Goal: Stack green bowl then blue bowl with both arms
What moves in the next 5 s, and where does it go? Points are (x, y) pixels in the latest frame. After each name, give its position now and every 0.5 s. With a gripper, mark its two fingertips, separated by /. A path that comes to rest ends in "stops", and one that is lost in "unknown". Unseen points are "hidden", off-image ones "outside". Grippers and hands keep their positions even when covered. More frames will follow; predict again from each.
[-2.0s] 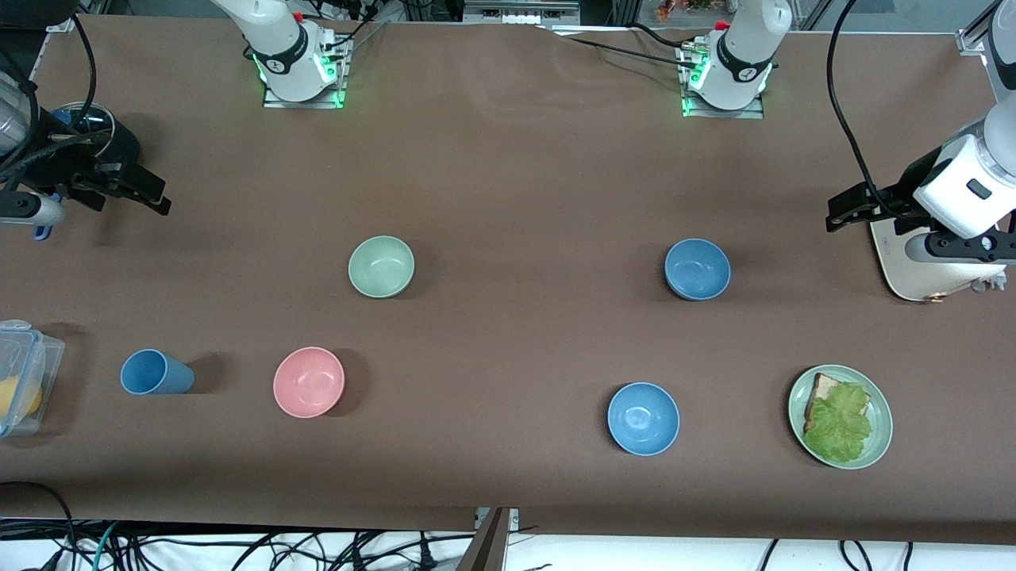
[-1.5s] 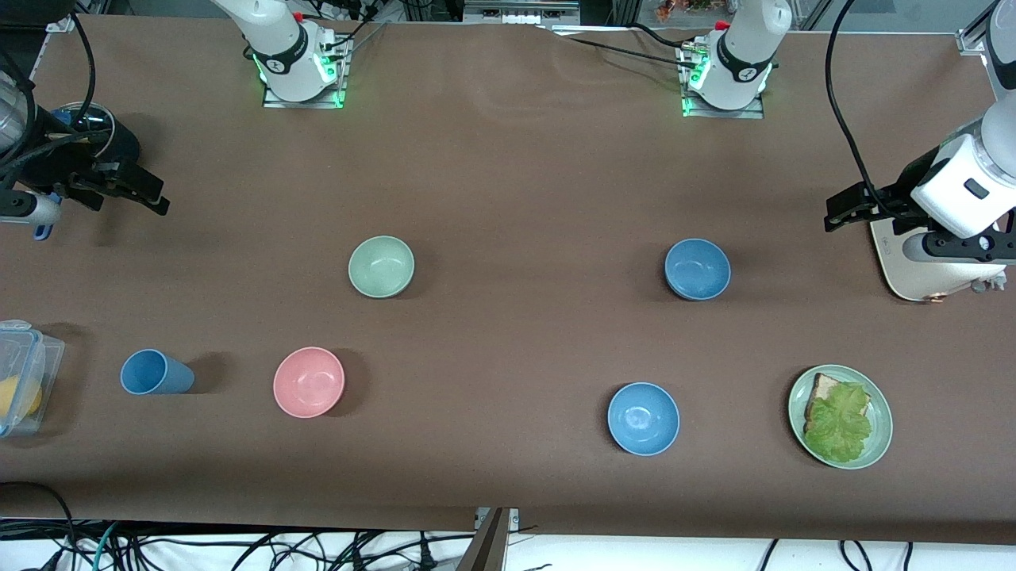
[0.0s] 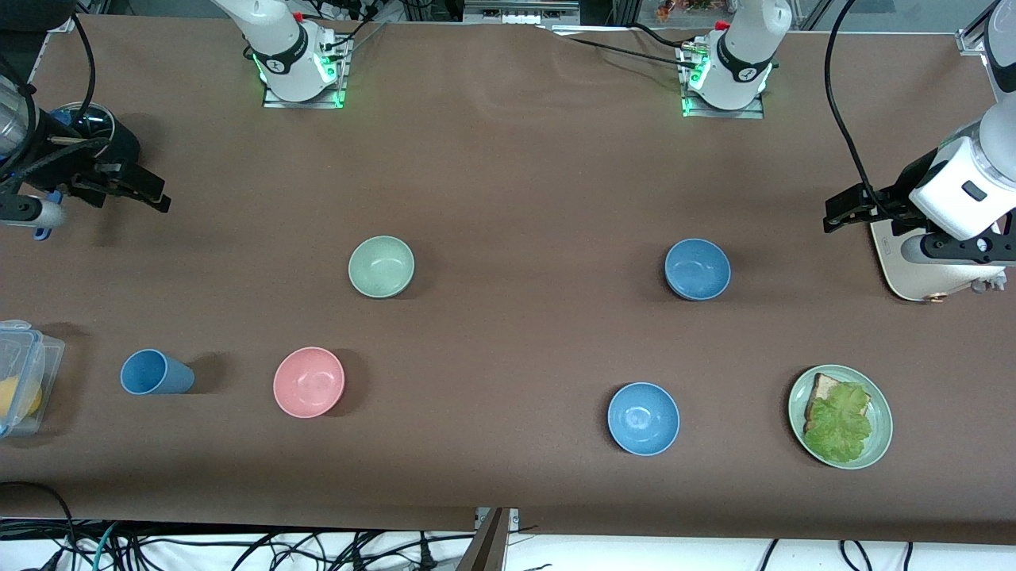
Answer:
green bowl: (381, 266) (381, 266) (381, 266) (381, 266) (381, 266) (383, 268) (418, 274) (506, 276) (550, 271) (537, 274) (537, 274)
robot's left gripper: (828, 226)/(890, 228) (828, 226)/(890, 228) (827, 226)/(890, 228) (828, 227)/(890, 229) (825, 229)/(887, 232) (822, 233)/(884, 236) (823, 233)/(885, 236) (823, 235)/(885, 238) (808, 253)/(867, 256) (746, 276)/(796, 280) (722, 280)/(766, 284)
robot's right gripper: (107, 202)/(166, 206) (113, 198)/(173, 196) (136, 204)/(195, 200) (217, 233)/(270, 230) (317, 272)/(360, 270) (343, 275)/(368, 276) (370, 276)/(372, 276) (477, 272)/(479, 273) (514, 270)/(523, 272) (379, 300)/(424, 309) (215, 267)/(268, 272)

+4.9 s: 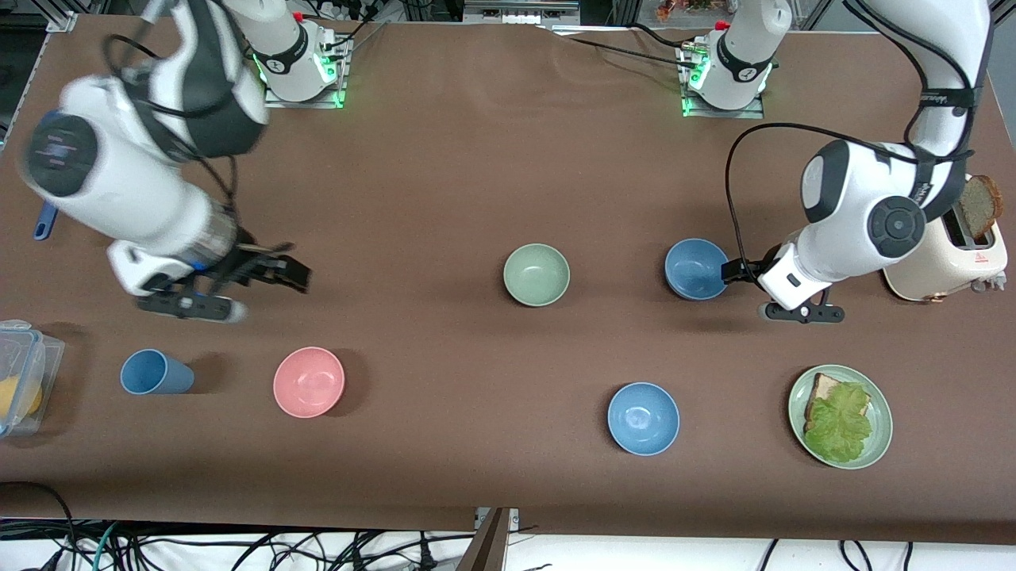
blue bowl: (697, 268) (697, 268) (697, 268) (697, 271) (682, 274) (599, 267) (548, 266) (537, 271) stops
robot's left gripper: (726, 280)/(771, 282) (714, 277)/(756, 281) (715, 273)/(743, 277) (722, 277)/(729, 278) (710, 279)/(713, 279) (637, 278)/(640, 279) (562, 270)/(564, 270) (565, 276)/(567, 276) (565, 276)/(570, 277) (550, 275)/(584, 282) (614, 272)/(667, 278)
robot's right gripper: (249, 280)/(301, 286) (168, 225)/(221, 231) (151, 209)/(205, 214) (162, 220)/(216, 224) (158, 214)/(212, 219) (129, 194)/(183, 203) (111, 165)/(165, 177) (104, 157)/(158, 169) (102, 155)/(156, 168) (107, 155)/(161, 167) (120, 154)/(175, 164)

